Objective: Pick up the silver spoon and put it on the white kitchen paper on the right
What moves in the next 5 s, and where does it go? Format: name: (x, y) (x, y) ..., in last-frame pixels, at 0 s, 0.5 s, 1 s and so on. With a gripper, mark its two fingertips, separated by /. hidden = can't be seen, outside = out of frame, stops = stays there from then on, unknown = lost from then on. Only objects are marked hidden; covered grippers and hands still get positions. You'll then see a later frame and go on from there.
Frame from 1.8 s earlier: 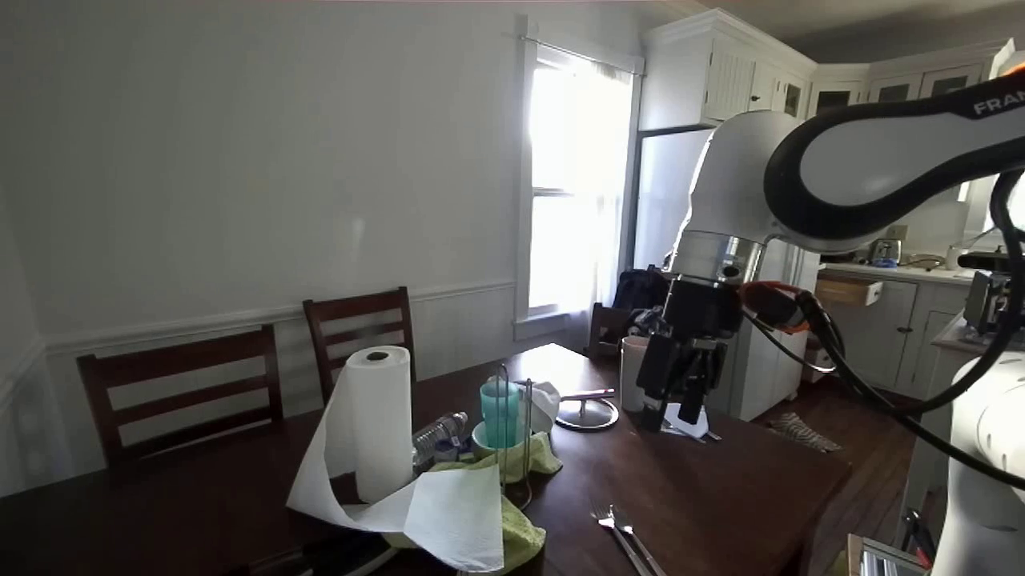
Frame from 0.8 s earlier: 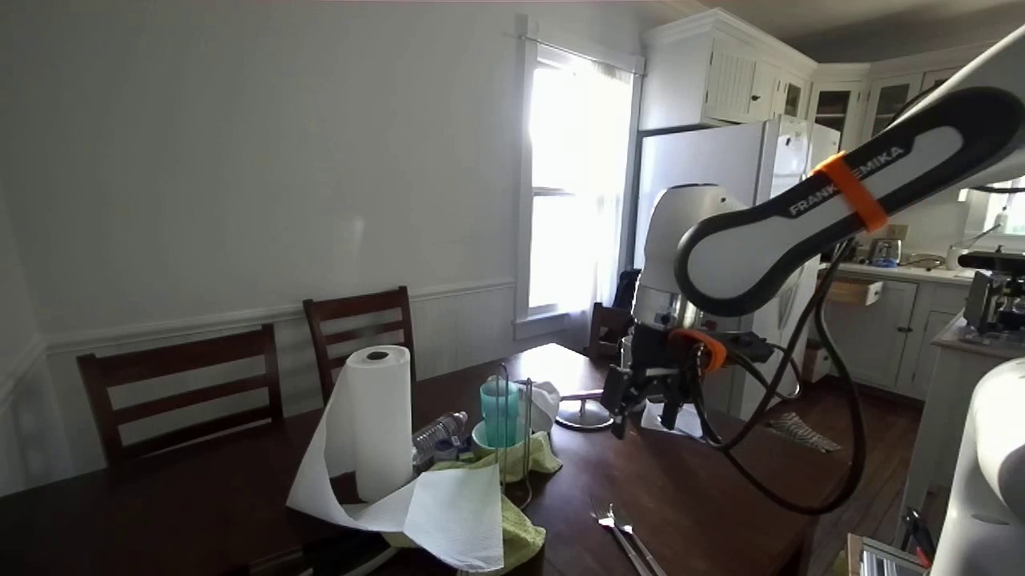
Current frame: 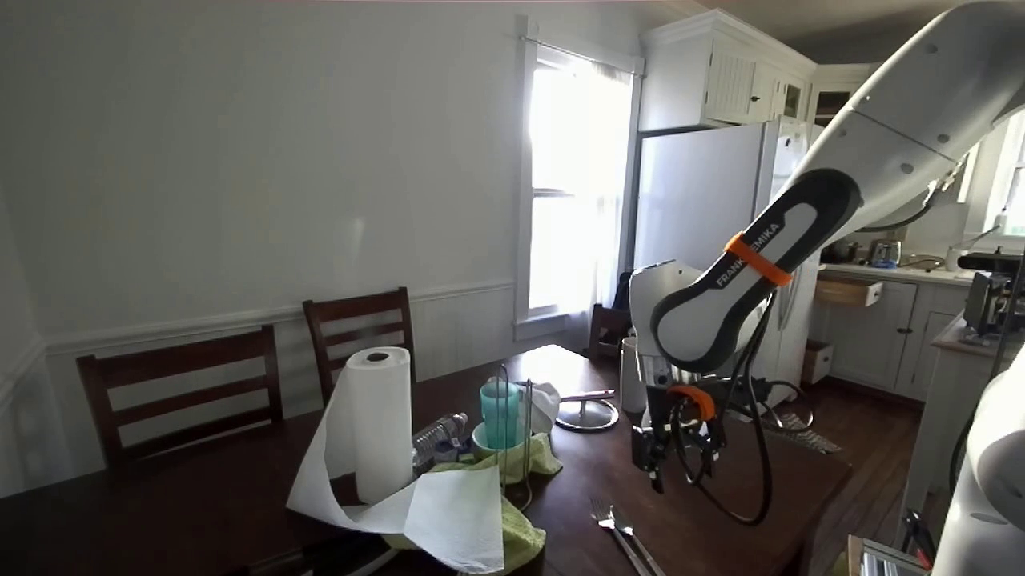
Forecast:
gripper: (706, 473)/(659, 488) (708, 499)/(661, 511) (706, 513)/(657, 522) (704, 522)/(655, 531) (682, 532)/(635, 534) (663, 541)/(627, 542) (652, 544)/(625, 544) (646, 542)/(624, 542) (643, 540)/(627, 540) (647, 539)/(626, 539) (651, 534)/(629, 534)

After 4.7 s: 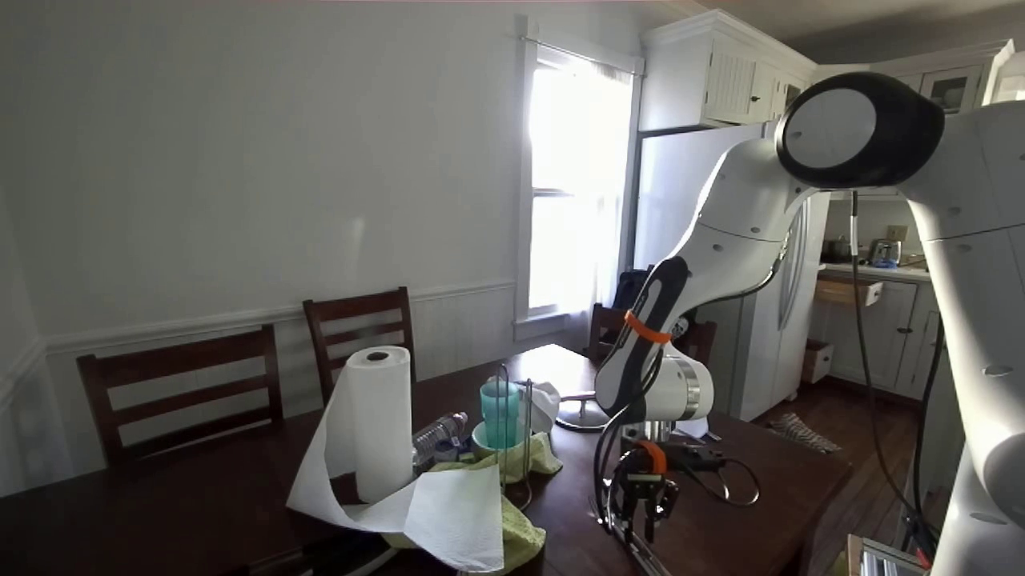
silver spoon: (639, 542) (639, 542) (639, 542) (639, 542) (645, 542) (645, 538) (630, 494) (633, 417) (670, 394) (695, 400) (697, 400)
gripper: (647, 539)/(628, 539) (652, 534)/(631, 534) (656, 539)/(635, 539) (656, 540)/(634, 540) (654, 541)/(632, 542) (652, 540)/(648, 541) (622, 493)/(617, 493) (632, 410)/(628, 410) (682, 382)/(679, 383) (705, 397)/(701, 399) (702, 397)/(699, 398)

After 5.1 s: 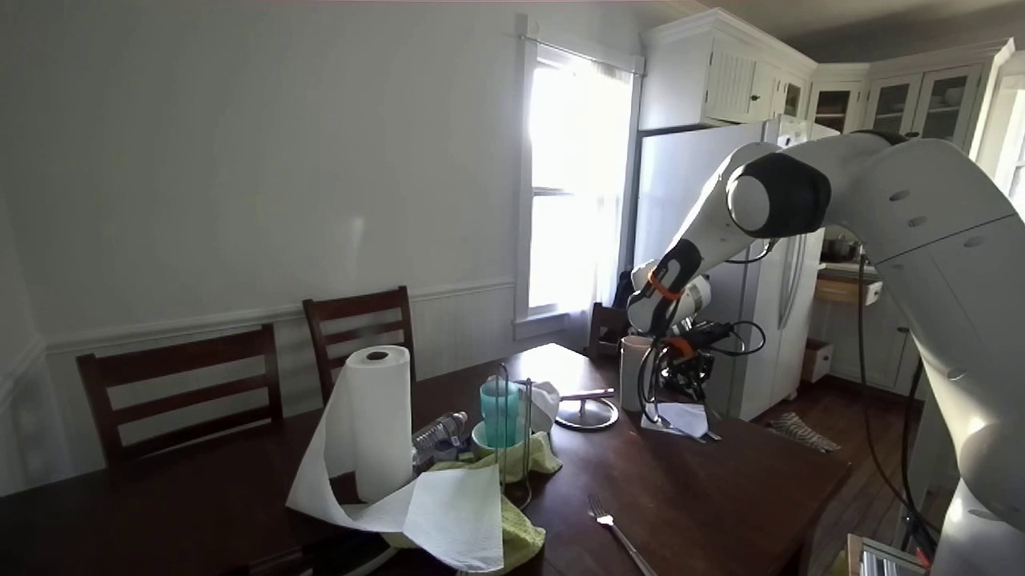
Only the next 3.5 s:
silver spoon: (697, 400) (697, 415) (691, 426) (682, 421) stops
gripper: (702, 398)/(699, 399) (703, 414)/(700, 416) (697, 427)/(694, 429) (686, 419)/(684, 421) (687, 422)/(683, 426) (695, 411)/(682, 426) (717, 395)/(699, 418) (730, 384)/(710, 404)

